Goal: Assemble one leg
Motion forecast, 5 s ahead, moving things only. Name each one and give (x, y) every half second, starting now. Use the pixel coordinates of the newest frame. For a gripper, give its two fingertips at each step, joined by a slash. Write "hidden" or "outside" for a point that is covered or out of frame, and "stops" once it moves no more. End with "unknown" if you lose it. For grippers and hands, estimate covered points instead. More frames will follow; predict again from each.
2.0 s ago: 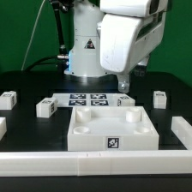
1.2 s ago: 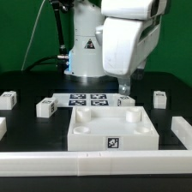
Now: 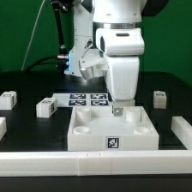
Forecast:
white square tabletop: (112, 128) (112, 128) (112, 128) (112, 129) (112, 129) (113, 130) (121, 132) (133, 136) (137, 136) (141, 137) (142, 137)
gripper: (116, 114)/(111, 102) (114, 115)/(109, 103) (112, 118)/(107, 107) (108, 122)/(106, 111) (106, 117)/(106, 115) (106, 116)/(106, 115) (114, 121)/(113, 120) (130, 125)/(130, 124) (135, 126)/(133, 122) (136, 130)/(131, 119) (136, 128)/(132, 117)

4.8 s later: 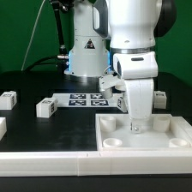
gripper: (136, 131)/(131, 119) (137, 111)/(134, 102) (135, 107)/(137, 98) (128, 104)/(147, 98) (130, 103)/(157, 98) (141, 98)/(168, 96) (146, 93)/(173, 91) (147, 94)/(174, 93) (148, 93)/(173, 92) (147, 96)/(171, 97) (151, 96)/(169, 96)

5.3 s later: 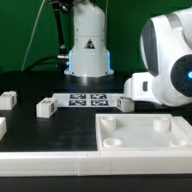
white table leg with tags: (160, 100) (160, 99) (160, 79) (154, 80) (149, 80) (147, 79) (152, 82) (159, 81) (164, 81) (171, 87) (174, 94)
gripper: (155, 96)/(166, 96) (155, 95)/(165, 95) (154, 75)/(165, 75) (155, 79)/(167, 78) (144, 82)/(156, 81) (138, 76)/(150, 75) (145, 81)/(158, 79) (147, 81)/(160, 80) (154, 80)/(169, 78) (164, 87)/(179, 85) (163, 92)/(177, 89)

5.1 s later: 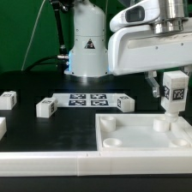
white table leg with tags: (175, 95) (179, 110) (180, 118) (181, 122) (181, 123) (181, 124) stops
gripper: (163, 95)/(178, 93) (166, 110)/(182, 107) (169, 119)/(185, 117) (169, 122)/(185, 120) (163, 124)/outside (161, 124)/outside (162, 112)/outside (157, 112)/outside (159, 112)/outside (168, 110)/(185, 106) (169, 108)/(188, 107)

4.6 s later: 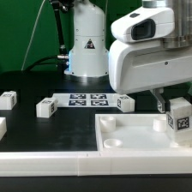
gripper: (168, 110)/(185, 106) (169, 107)/(188, 108) (178, 104)/outside (185, 104)/outside (178, 102)/outside (168, 108)/outside (165, 111)/outside (164, 114)/outside (174, 114)/outside (170, 115)/(189, 115) (175, 113)/(190, 117)

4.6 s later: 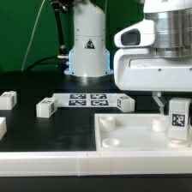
white table leg with tags: (179, 122) (180, 123) (181, 123) (182, 123) (182, 123) (182, 123) (181, 123) (181, 123) (182, 124) (183, 125) (183, 125)
gripper: (171, 114)/(189, 115) (176, 113)/(190, 118) (179, 112)/(189, 118) (169, 110)/outside (168, 111)/outside (162, 118)/outside (168, 118)/outside (172, 118)/(189, 116) (173, 117)/(190, 119) (176, 116)/(187, 121) (179, 116)/(185, 122)

